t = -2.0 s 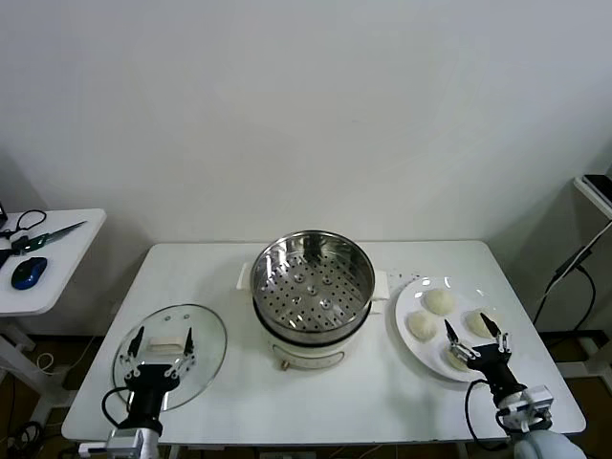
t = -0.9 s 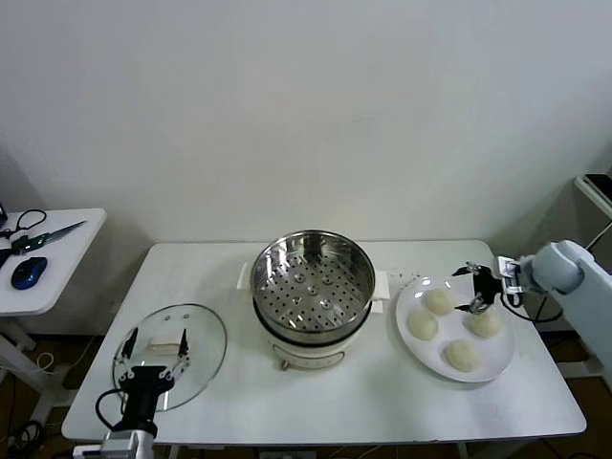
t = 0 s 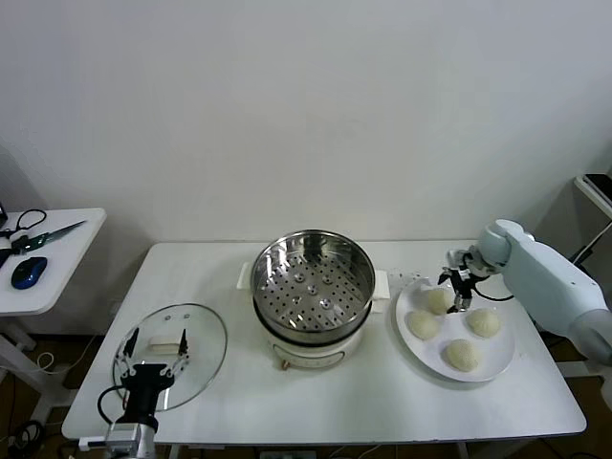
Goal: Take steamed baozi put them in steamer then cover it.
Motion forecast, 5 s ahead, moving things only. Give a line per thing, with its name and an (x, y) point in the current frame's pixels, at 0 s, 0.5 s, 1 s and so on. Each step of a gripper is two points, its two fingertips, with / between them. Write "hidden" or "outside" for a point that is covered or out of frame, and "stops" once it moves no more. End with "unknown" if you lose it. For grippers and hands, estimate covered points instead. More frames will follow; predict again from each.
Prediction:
white baozi: (440, 300) (439, 300) (441, 298) (427, 251) (358, 216) (317, 245) (311, 265) stops
robot's left gripper: (138, 327)/(184, 328) (137, 328)/(183, 329) (136, 332)/(182, 332) (133, 334)/(180, 335) (136, 337)/(182, 337) (133, 340)/(180, 340) (134, 341)/(181, 341) (134, 342)/(181, 343) (136, 338)/(183, 339) (133, 343)/(180, 343) (132, 347)/(179, 348)
robot's right gripper: (440, 287)/(449, 316) (438, 292)/(447, 318) (440, 288)/(449, 312) (410, 228)/(426, 251) (333, 218)/(360, 231) (303, 251)/(331, 253) (297, 266)/(329, 268) (303, 252)/(338, 256) (369, 226)/(395, 252) (423, 275)/(435, 308) (430, 308)/(438, 340)

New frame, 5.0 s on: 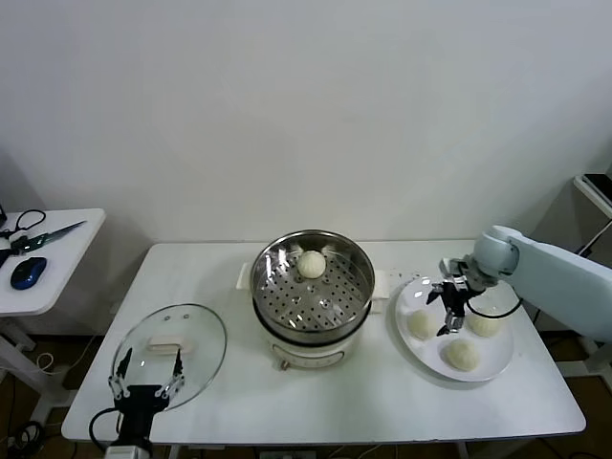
white baozi: (423, 324) (422, 324) (422, 323) (397, 280) (372, 236) (316, 246) (289, 279) (283, 292) stops
robot's left gripper: (132, 347)/(179, 348) (132, 349)/(179, 349) (132, 348)/(179, 349) (135, 347)/(182, 348) (148, 343)/(194, 345) (148, 343)/(194, 345) (148, 344)/(194, 346) (147, 344)/(193, 346) (145, 343)/(191, 345) (142, 343)/(188, 344) (138, 345)/(185, 346)
robot's right gripper: (430, 308)/(438, 340) (422, 312)/(429, 342) (423, 314)/(429, 340) (420, 281)/(425, 305) (370, 221)/(374, 247) (305, 242)/(310, 267) (284, 277)/(289, 302) (282, 279)/(289, 311) (314, 252)/(323, 285) (407, 262)/(418, 297) (462, 318)/(476, 354)

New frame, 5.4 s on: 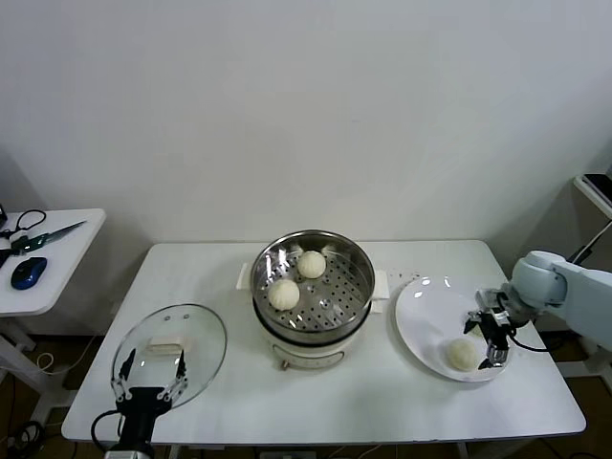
white baozi: (463, 355) (461, 353) (459, 351) (418, 315) (377, 280) (341, 276) (317, 311) stops
robot's left gripper: (135, 348)/(182, 349) (135, 350)/(183, 351) (134, 352)/(181, 353) (135, 355)/(182, 356) (138, 358)/(185, 360) (141, 356)/(188, 358) (136, 363)/(183, 364) (135, 364)/(181, 365) (134, 363)/(181, 364) (138, 358)/(185, 360) (138, 359)/(185, 361)
robot's right gripper: (467, 336)/(481, 372) (458, 338)/(471, 372) (455, 338)/(466, 365) (435, 280)/(454, 303) (373, 241)/(403, 253) (316, 287)/(347, 287) (301, 317)/(334, 314) (298, 303)/(337, 301) (342, 244)/(371, 268) (438, 256)/(452, 289) (485, 300)/(498, 332)

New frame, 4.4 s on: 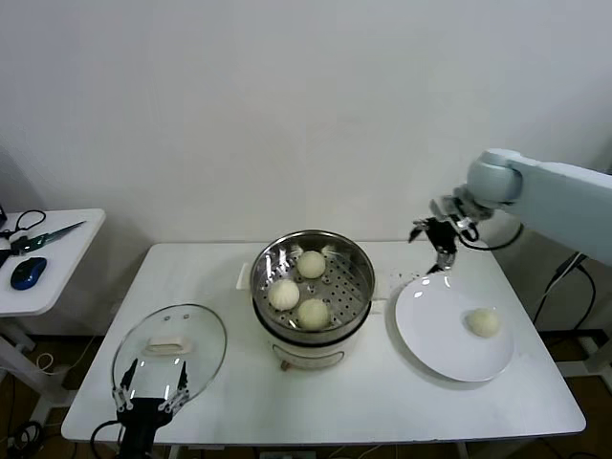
white baozi: (484, 322) (484, 322) (484, 322) (484, 322) (482, 319) (460, 285) (407, 248) (360, 252) (345, 267) (343, 275) (341, 282)
robot's left gripper: (137, 358)/(184, 360) (138, 359)/(185, 361) (139, 361)/(186, 363) (139, 363)/(186, 365) (139, 363)/(186, 366) (146, 360)/(193, 363) (162, 353)/(208, 359) (173, 350)/(218, 358) (170, 350)/(215, 357) (172, 344)/(216, 352) (170, 343)/(214, 350)
robot's right gripper: (420, 247)/(436, 280) (480, 292)/(492, 325) (487, 309)/(498, 341) (481, 309)/(492, 340) (482, 312)/(491, 337) (463, 280)/(470, 305) (402, 226)/(407, 253) (357, 242)/(363, 269) (339, 263)/(346, 289) (338, 269)/(346, 299) (338, 254)/(346, 286)

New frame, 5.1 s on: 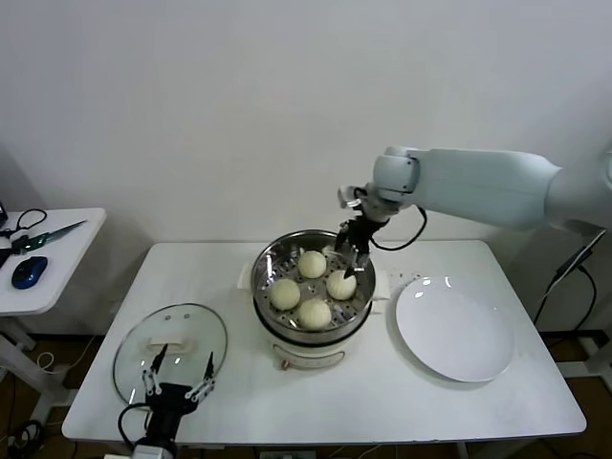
glass lid with white handle: (169, 357) (169, 357) (169, 357) (169, 357) (169, 357) (169, 357) (169, 357) (167, 356) (154, 349) (131, 320) (166, 284)
robot's left gripper: (168, 343)/(212, 351) (163, 337)/(208, 345) (159, 335)/(202, 346) (155, 335)/(185, 358) (159, 326)/(170, 350) (162, 320)/(168, 343) (162, 310)/(168, 332) (165, 318)/(168, 326) (156, 315)/(157, 317) (126, 287)/(127, 289) (147, 244)/(148, 247)
robot's right gripper: (340, 247)/(347, 279) (348, 209)/(342, 243) (387, 202)/(363, 226) (441, 241)/(410, 254) (467, 274)/(435, 284) (474, 283)/(441, 292) (474, 292)/(440, 301) (472, 294)/(438, 304) (477, 292)/(443, 303) (477, 288)/(444, 298) (476, 285)/(442, 295)

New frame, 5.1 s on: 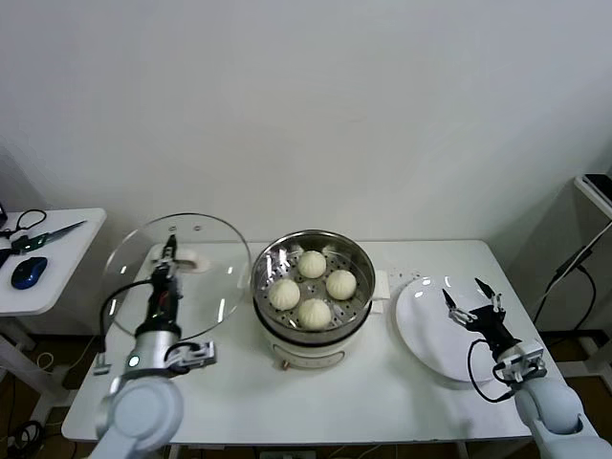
glass lid with white handle: (176, 277) (224, 276) (273, 275) (312, 275) (313, 279) stops
robot's left gripper: (164, 238)/(165, 240) (239, 221)/(240, 224) (292, 230)/(292, 233) (308, 237)/(308, 240) (311, 240)/(312, 242) (309, 242)/(309, 245) (308, 243)/(308, 246) (309, 242)/(310, 247) (302, 238)/(305, 260) (265, 246)/(281, 274) (180, 282)/(217, 300)
robot's right gripper: (476, 285)/(443, 295) (483, 287)/(450, 297) (486, 290)/(452, 300) (487, 291)/(453, 301) stops

